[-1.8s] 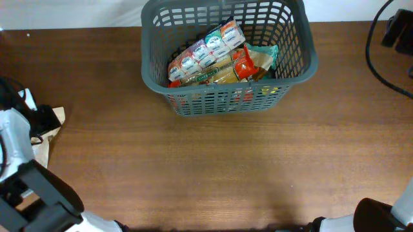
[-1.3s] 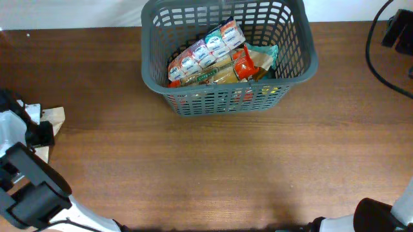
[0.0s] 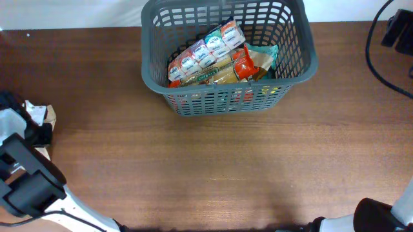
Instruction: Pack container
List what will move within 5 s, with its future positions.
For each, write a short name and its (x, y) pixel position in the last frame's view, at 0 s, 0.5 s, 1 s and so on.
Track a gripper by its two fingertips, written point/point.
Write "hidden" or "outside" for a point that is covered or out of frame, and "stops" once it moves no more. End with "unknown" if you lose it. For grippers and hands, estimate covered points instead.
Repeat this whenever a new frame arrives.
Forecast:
beige plastic pouch: (35, 131) (54, 108) (62, 55) (93, 37) (141, 44) (189, 50) (206, 53) stops
robot's left gripper: (42, 143)/(43, 143) (61, 110)/(62, 110) (60, 69)/(61, 69) outside (193, 11)/(194, 12) (215, 42)/(224, 64) (185, 23)/(204, 53) (10, 13)/(69, 22) outside/(50, 31) outside/(53, 37) outside/(53, 37)
robot's right gripper: (392, 21)/outside (392, 21)/outside (392, 21)/outside (392, 21)/outside (392, 21)/outside (392, 21)/outside (392, 21)/outside (392, 21)/outside (392, 21)/outside (384, 20)/outside (343, 73)/(396, 71)

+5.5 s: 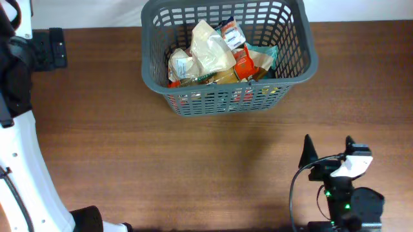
robot's left gripper: outside/(53, 37) outside/(53, 37) outside/(53, 37) outside/(53, 37) (34, 115)/(91, 117) (56, 118)/(109, 114) (85, 136)/(128, 134) (89, 140)/(128, 137) (97, 145)/(134, 143) stops
robot's right gripper: (309, 136)/(346, 137) (300, 143)/(334, 145) stops

